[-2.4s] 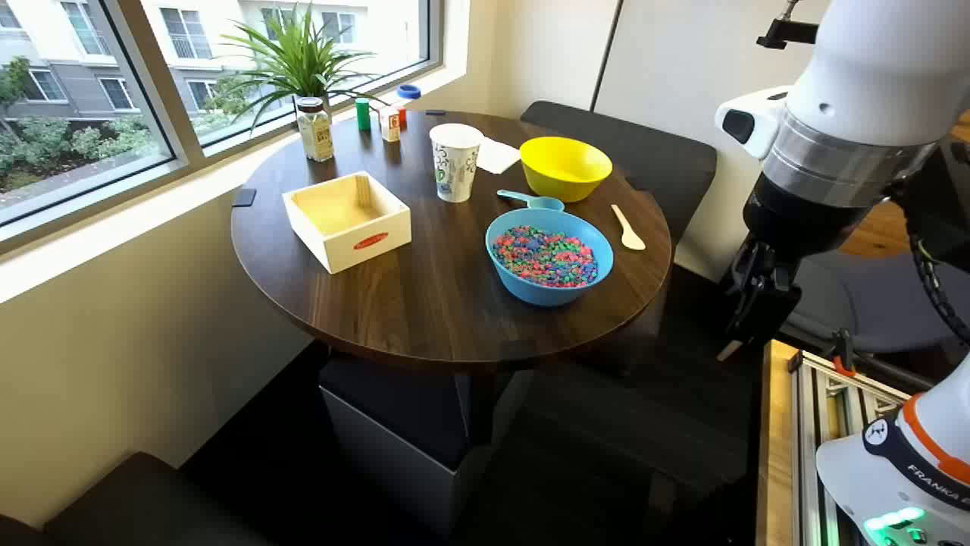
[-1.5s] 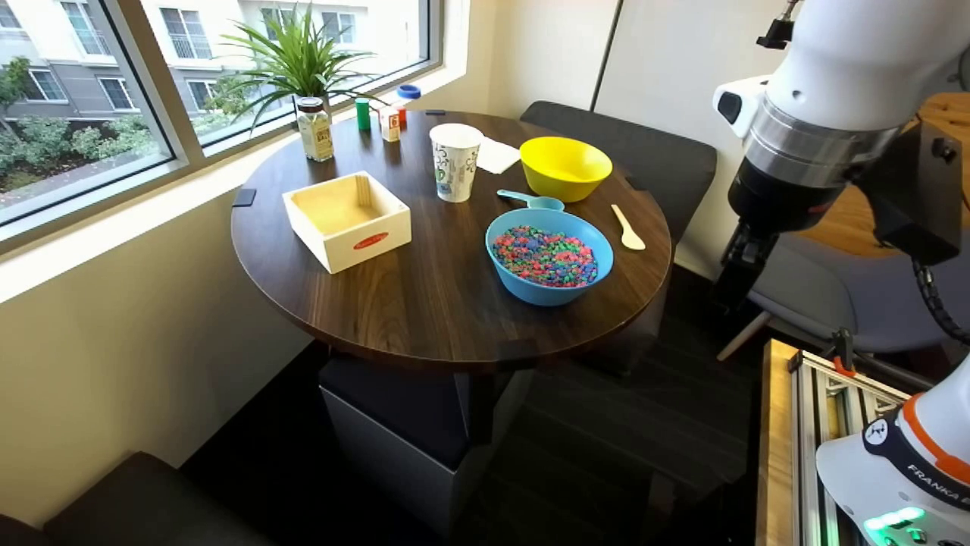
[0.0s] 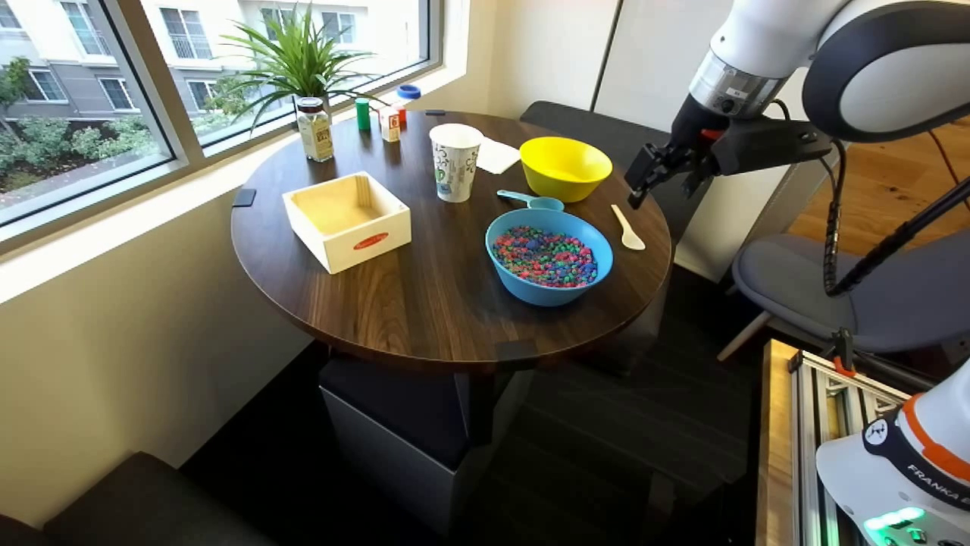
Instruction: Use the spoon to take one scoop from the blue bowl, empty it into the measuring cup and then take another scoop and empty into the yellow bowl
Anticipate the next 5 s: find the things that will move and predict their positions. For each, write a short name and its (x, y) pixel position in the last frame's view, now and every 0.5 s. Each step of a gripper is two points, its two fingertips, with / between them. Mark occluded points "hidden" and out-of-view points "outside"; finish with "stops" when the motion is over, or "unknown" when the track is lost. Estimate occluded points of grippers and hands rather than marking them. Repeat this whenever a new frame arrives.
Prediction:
light wooden spoon: (627, 229) (627, 229) (627, 229) (627, 229) (627, 229) (628, 222) (629, 215) (624, 191) (617, 169) (610, 163) (585, 165)
gripper: (681, 194)/(635, 205) (668, 197)/(624, 204) (656, 210)/(613, 216) (643, 216)/(610, 221) (641, 216)/(609, 220) (624, 220)/(617, 221) (619, 214)/(613, 215) (625, 174)/(618, 174) (608, 157)/(601, 157) (602, 149)/(595, 150) (576, 149)/(570, 151)

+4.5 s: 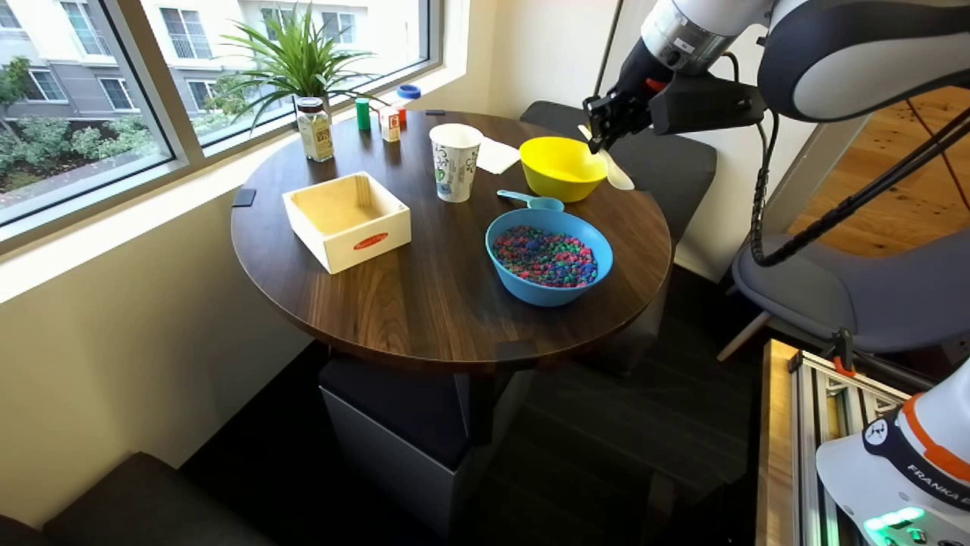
light wooden spoon: (609, 162) (584, 166) (564, 184) (547, 204) (540, 214) (536, 222) (532, 230) (536, 234) (539, 236) (541, 233) (540, 223)
gripper: (600, 148)/(594, 148) (575, 150)/(568, 152) (555, 164)/(548, 167) (536, 179)/(529, 182) (527, 187)/(520, 190) (523, 197)/(516, 201) (521, 208)/(514, 212) (523, 215)/(516, 219) (528, 218)/(521, 221) (532, 213)/(525, 216) (529, 208)/(522, 210)

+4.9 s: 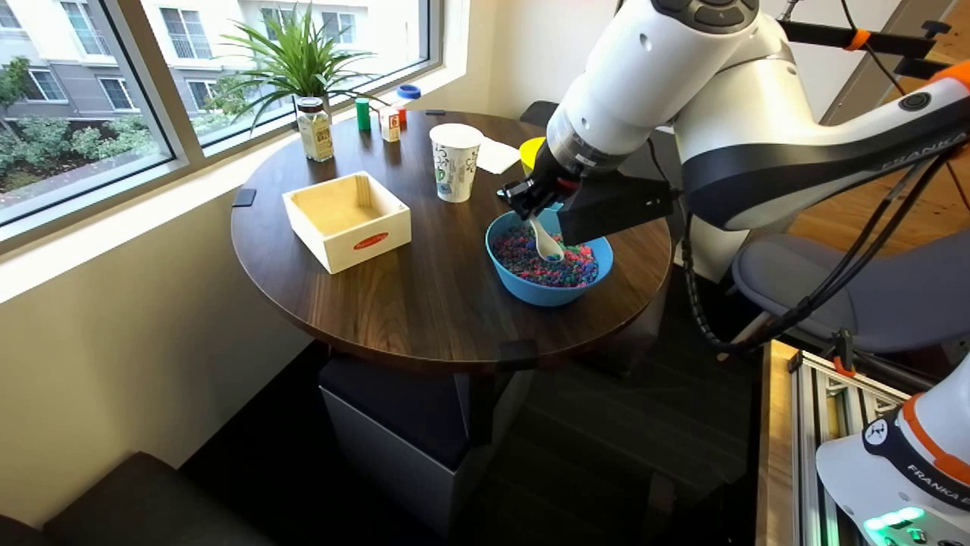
light wooden spoon: (540, 229) (541, 187) (567, 153) (570, 141) (562, 142) (553, 150) (549, 150) (541, 150) stops
gripper: (530, 211)/(523, 213) (534, 169)/(527, 170) (561, 134)/(554, 135) (568, 115)/(561, 117) (556, 122)/(549, 125) (547, 131)/(541, 134) (544, 133)/(537, 136) (536, 131)/(529, 134) (531, 132)/(524, 135) (527, 135)/(520, 138) (535, 136)/(529, 140)

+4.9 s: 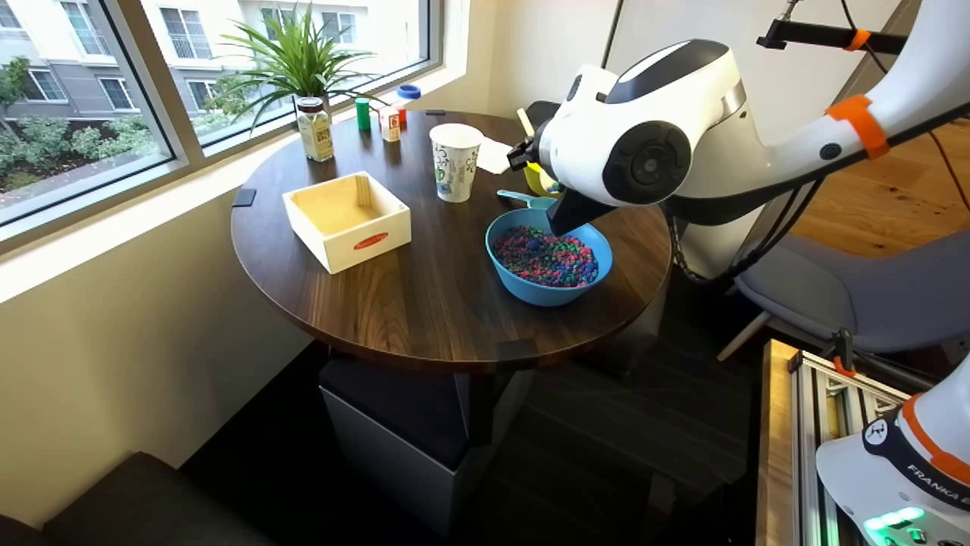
light wooden spoon: (540, 155) (538, 152) (532, 144) (532, 143) (532, 143) (539, 131) (546, 127) (541, 142) (534, 157) (526, 183) (520, 207)
gripper: (535, 137)/(529, 140) (534, 135)/(527, 138) (529, 128)/(523, 131) (529, 129)/(522, 133) (529, 127)/(522, 131) (534, 116)/(527, 120) (544, 102)/(536, 105) (532, 125)/(523, 128) (530, 130)/(521, 133) (517, 161)/(509, 165) (513, 183)/(505, 187)

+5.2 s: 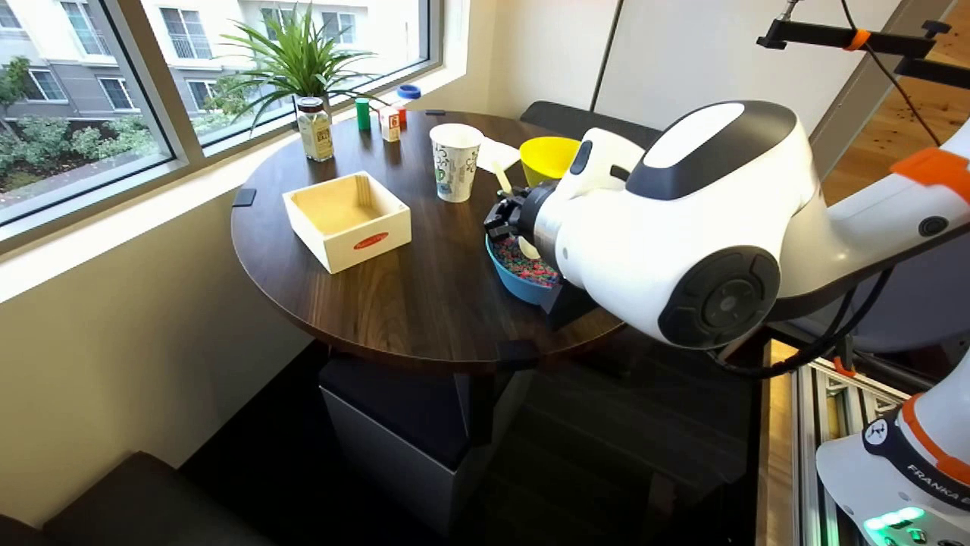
light wooden spoon: (518, 215) (513, 227) (515, 231) (519, 233) (522, 228) (524, 219) (527, 196) (536, 161) (558, 135) (581, 113) (594, 98)
gripper: (512, 193)/(504, 197) (507, 208)/(499, 212) (510, 212)/(502, 216) (515, 214)/(508, 218) (520, 208)/(512, 211) (524, 201)/(516, 203) (521, 188)/(513, 188) (534, 156)/(526, 155) (567, 119)/(559, 117) (591, 102)/(583, 100) (602, 83)/(595, 82)

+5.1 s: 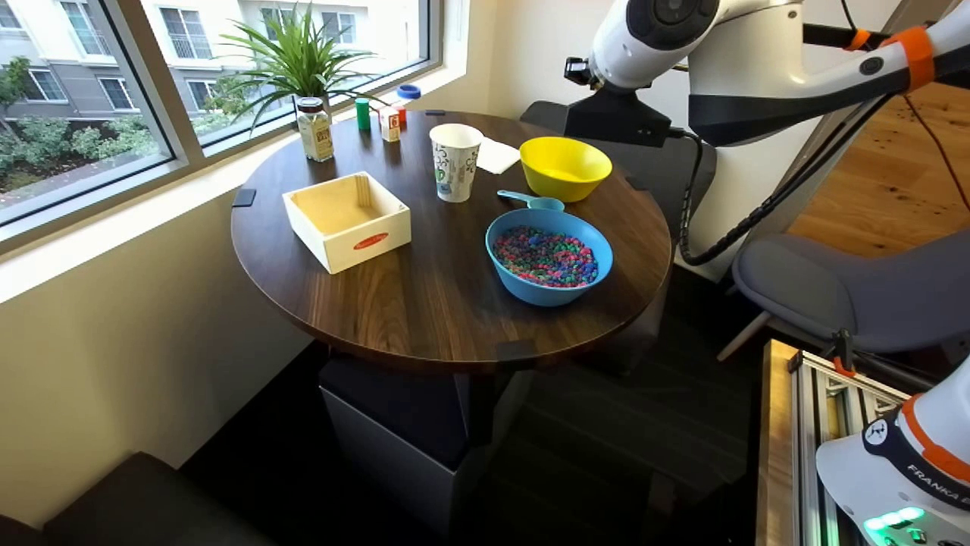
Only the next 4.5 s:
light wooden spoon: (596, 96) (587, 89) (579, 80) (570, 70) (567, 68) (574, 87) (583, 108) (591, 129) (590, 150) (608, 173)
gripper: (601, 82)/(594, 81) (591, 75)/(584, 75) (581, 63)/(573, 64) (570, 52)/(562, 54) (566, 48)/(558, 50) (581, 67)/(574, 68) (596, 85)/(589, 84) (600, 115)/(592, 114) (593, 145)/(586, 144) (609, 165)/(601, 165)

